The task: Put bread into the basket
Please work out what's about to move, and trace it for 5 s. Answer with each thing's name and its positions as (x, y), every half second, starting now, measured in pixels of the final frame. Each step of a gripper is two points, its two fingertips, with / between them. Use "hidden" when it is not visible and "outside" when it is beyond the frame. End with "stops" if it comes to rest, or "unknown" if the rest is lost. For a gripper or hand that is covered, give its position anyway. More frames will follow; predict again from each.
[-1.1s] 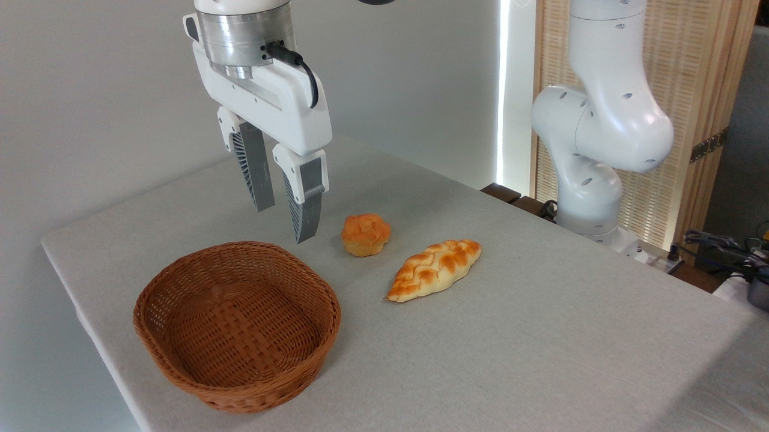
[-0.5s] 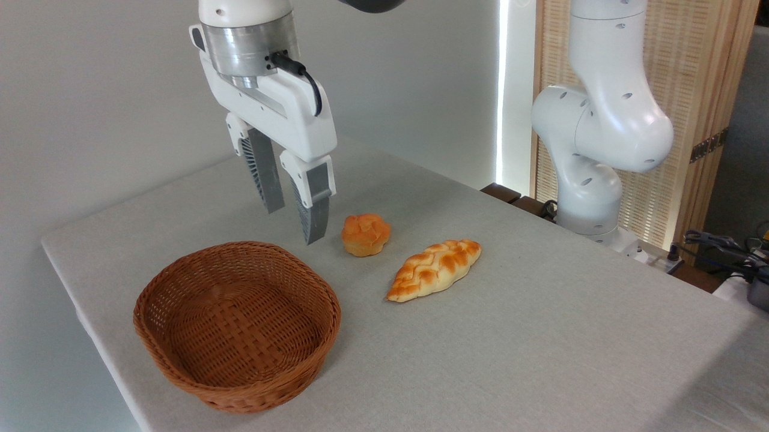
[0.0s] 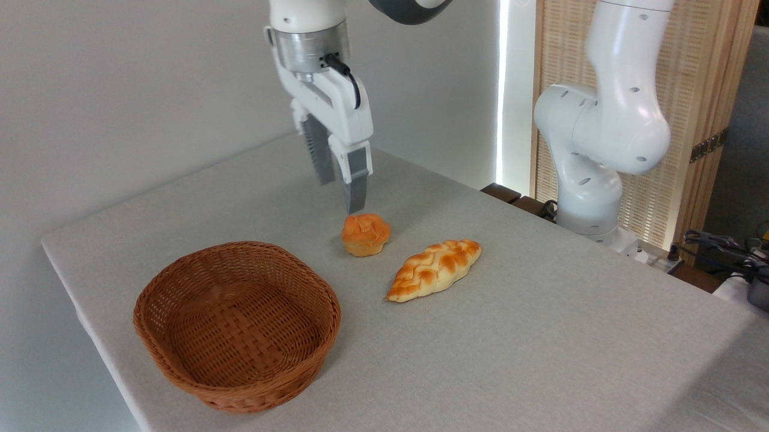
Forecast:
round orange bread roll: (365, 235) (365, 235) (365, 236) (364, 238) (353, 235) (278, 222) (224, 264) (225, 287) (231, 301) stops
white gripper with gray fingers: (327, 182)/(356, 211) (357, 196)/(368, 222) (361, 221)/(369, 243) (363, 239)/(367, 253) (350, 228)/(354, 240) (273, 213)/(285, 226) (218, 255)/(232, 270) (215, 262)/(234, 283) (216, 238)/(245, 274) (255, 202)/(289, 234) (260, 197)/(297, 227)

